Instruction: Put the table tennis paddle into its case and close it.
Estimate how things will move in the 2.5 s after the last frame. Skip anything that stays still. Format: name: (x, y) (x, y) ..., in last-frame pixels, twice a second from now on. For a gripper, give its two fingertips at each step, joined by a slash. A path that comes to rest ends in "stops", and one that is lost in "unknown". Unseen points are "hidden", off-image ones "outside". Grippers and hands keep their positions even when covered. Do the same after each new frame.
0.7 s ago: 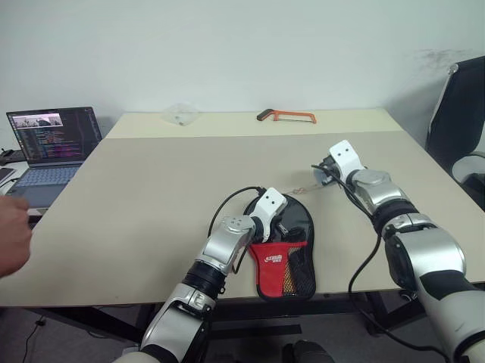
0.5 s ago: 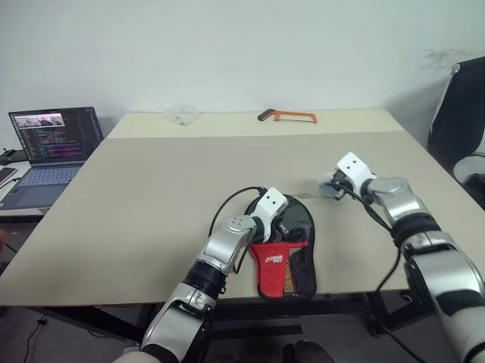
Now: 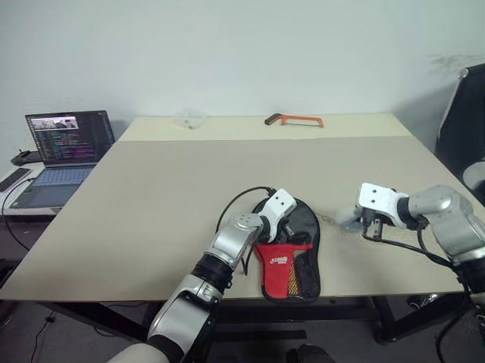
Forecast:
black and red paddle case: (288, 248) (297, 251) (298, 253) stops
blue-grey plush keychain: (351, 219) (358, 265) (356, 276) (354, 287) (361, 278) (359, 262)
left gripper: (308, 234)/(305, 239) (319, 237)/(316, 243) (320, 237)/(317, 243) (322, 237)/(319, 243) (277, 226)/(284, 244) (201, 215)/(203, 241)
right gripper: (348, 214)/(351, 225) (358, 255)/(363, 267) (356, 264)/(362, 278) (355, 273)/(361, 289) (353, 253)/(363, 288) (402, 232)/(407, 270)

